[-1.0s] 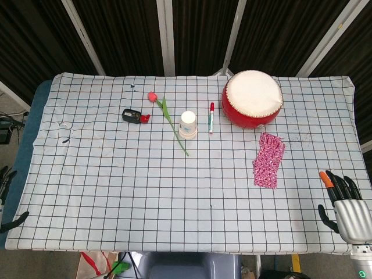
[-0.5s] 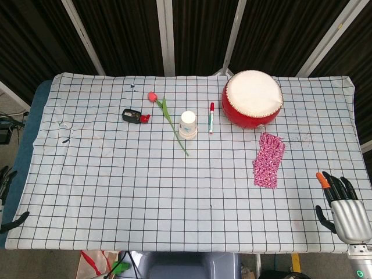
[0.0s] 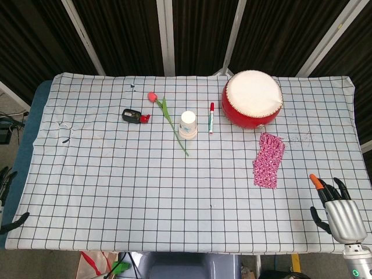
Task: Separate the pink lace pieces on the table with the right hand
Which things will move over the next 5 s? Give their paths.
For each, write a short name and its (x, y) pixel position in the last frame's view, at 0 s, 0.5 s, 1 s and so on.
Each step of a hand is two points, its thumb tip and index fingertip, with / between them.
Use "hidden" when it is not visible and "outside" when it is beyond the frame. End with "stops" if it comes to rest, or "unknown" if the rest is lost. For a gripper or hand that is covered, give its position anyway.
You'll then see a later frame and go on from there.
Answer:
pink patterned lace piece: (265, 180) (265, 180) (265, 180) (265, 180) (265, 180) (265, 180) (267, 185) (266, 198) (266, 202) stops
right robot hand: (312, 208)/(311, 175) (306, 198)/(302, 168) (296, 201)/(285, 177) (287, 205)/(274, 184) (279, 201)/(268, 182) (276, 200)/(265, 182) (277, 205)/(265, 187) (277, 217)/(265, 199) (278, 205)/(266, 186) (278, 191)/(267, 172) (275, 188)/(264, 171)

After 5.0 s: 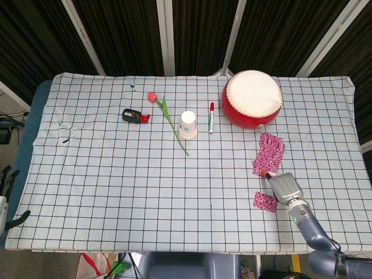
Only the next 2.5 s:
pink patterned lace piece: (264, 171) (258, 170) (248, 171) (236, 175) (230, 177) (230, 177)
right robot hand: (275, 188)/(264, 171) (268, 189)/(257, 173) (257, 191)/(246, 174) (244, 193)/(233, 177) (245, 191)/(233, 171) (256, 188)/(244, 161)

